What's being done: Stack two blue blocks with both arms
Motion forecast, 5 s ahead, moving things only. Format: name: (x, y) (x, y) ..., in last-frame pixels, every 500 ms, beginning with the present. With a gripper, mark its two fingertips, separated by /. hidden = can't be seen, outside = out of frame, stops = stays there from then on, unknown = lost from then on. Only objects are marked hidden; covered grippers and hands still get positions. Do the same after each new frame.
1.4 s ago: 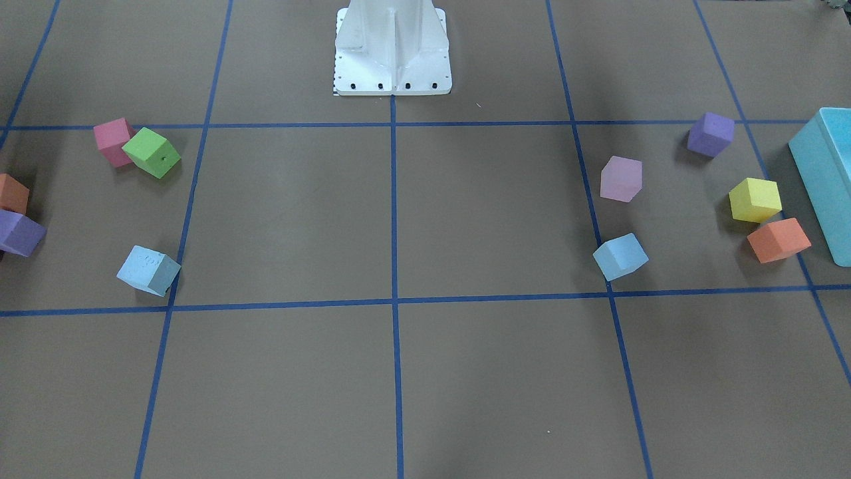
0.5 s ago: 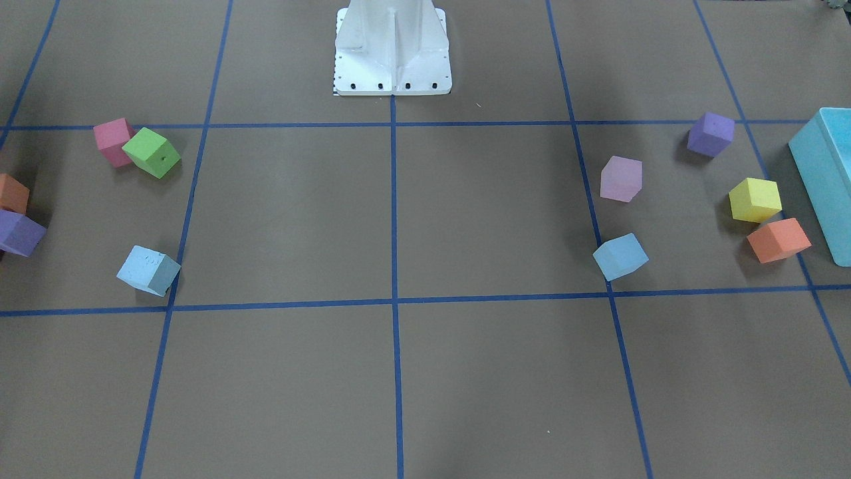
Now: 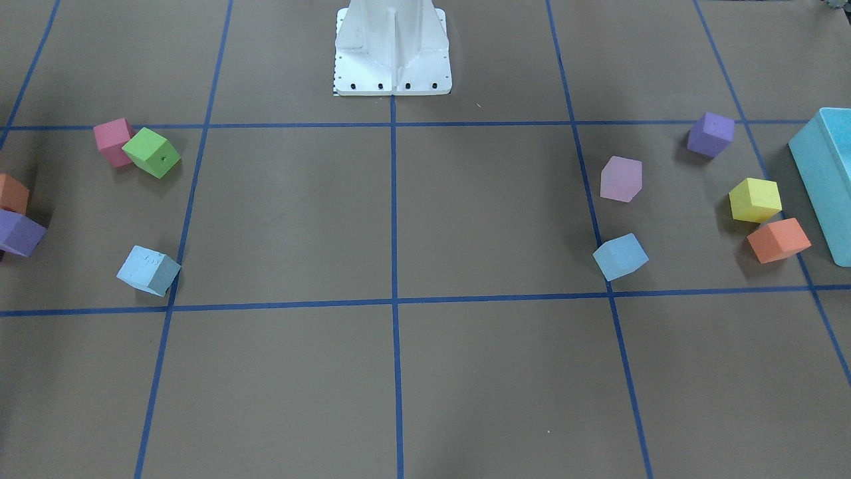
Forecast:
light blue block: (149, 270) (149, 270) (149, 270) (150, 270) (153, 271) (157, 271) (205, 259) (283, 238) (354, 220) (395, 211) (397, 212)
robot's right gripper: outside (18, 236)/outside (139, 259)/(83, 255) (160, 278)/(110, 271) (169, 277)/(121, 270) (174, 274)/(141, 271) (216, 269)/(185, 270) (315, 236)/(287, 241) (381, 214)/(353, 217) (412, 211)/(385, 213) (411, 214)/(384, 215)

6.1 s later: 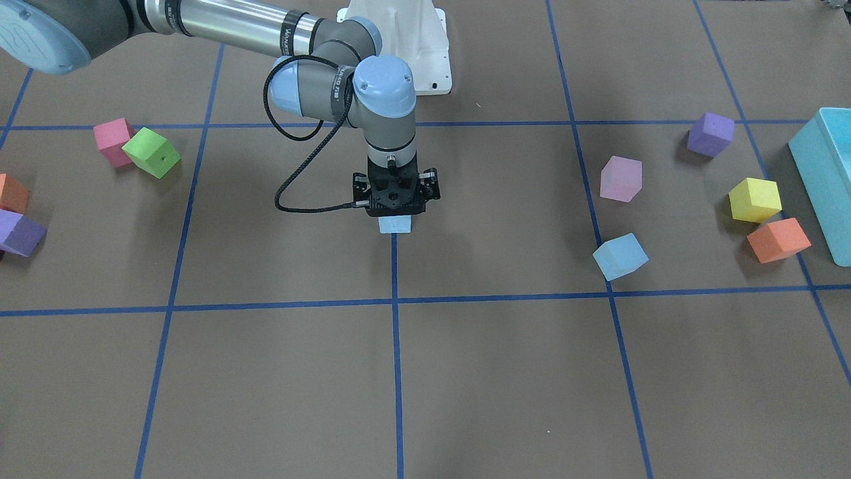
light blue block: (621, 257) (621, 257) (621, 257) (621, 257) (621, 257) (621, 257) (621, 257) (621, 257) (600, 252) (551, 243) (503, 233)
robot's left gripper: outside outside/(840, 180) (818, 194)/(767, 188) (735, 195)/(689, 199) (660, 212)/(617, 223) (638, 238)/(596, 250) (639, 244)/(596, 252) (643, 252)/(601, 260) (634, 257)/(602, 262) (608, 252)/(581, 255) (542, 244)/(512, 246)
robot's right gripper: (415, 215)/(366, 217) (323, 256)/(265, 256) (124, 289)/(55, 299) outside outside outside outside outside outside outside outside

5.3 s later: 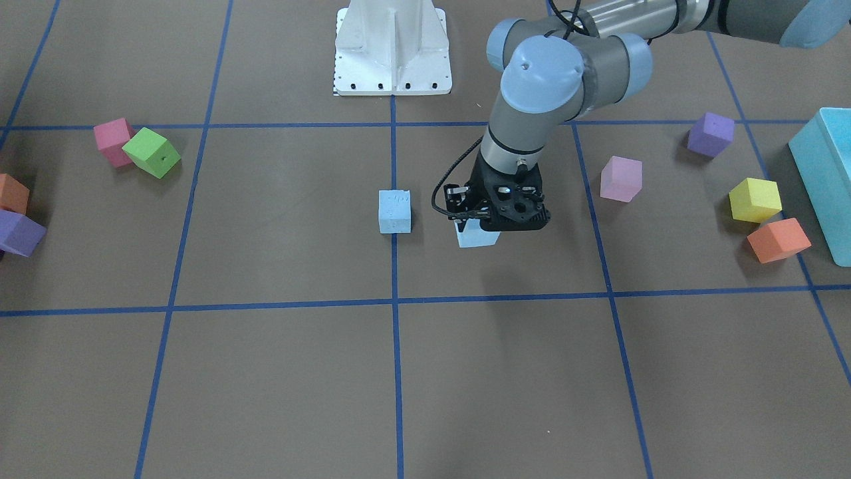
light blue block: (477, 228) (445, 215) (413, 203) (391, 195) stops
robot's left gripper: (496, 230)/(467, 230) (440, 204)/(410, 204) (408, 198)/(380, 197) (407, 198)/(379, 197) (409, 200)/(382, 199) (412, 202)/(385, 201) (412, 201)/(385, 200) (411, 200)/(384, 199) (410, 199)/(382, 198) (408, 198)/(381, 197) (416, 193)/(368, 190)

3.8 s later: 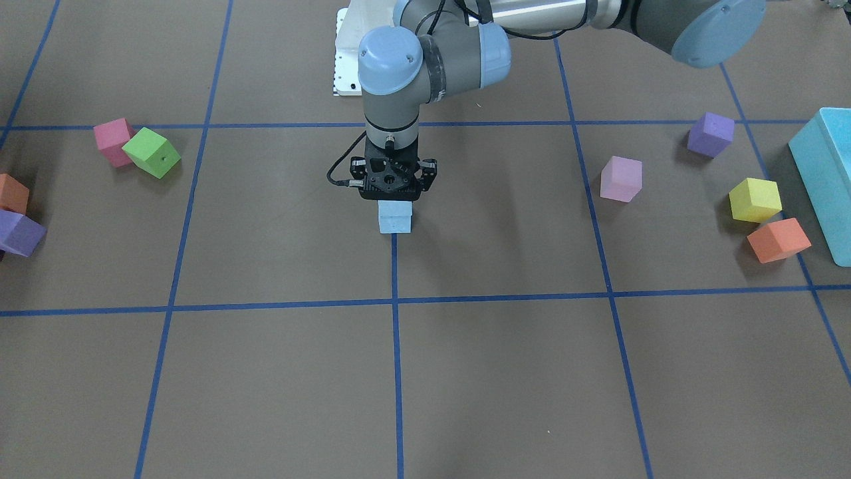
robot's left gripper: (410, 199)/(383, 198) (409, 199)/(382, 198) (411, 197)/(376, 195) (423, 185)/(373, 182) (511, 178)/(457, 172) (694, 195)/(635, 181) outside/(823, 175) outside outside stops

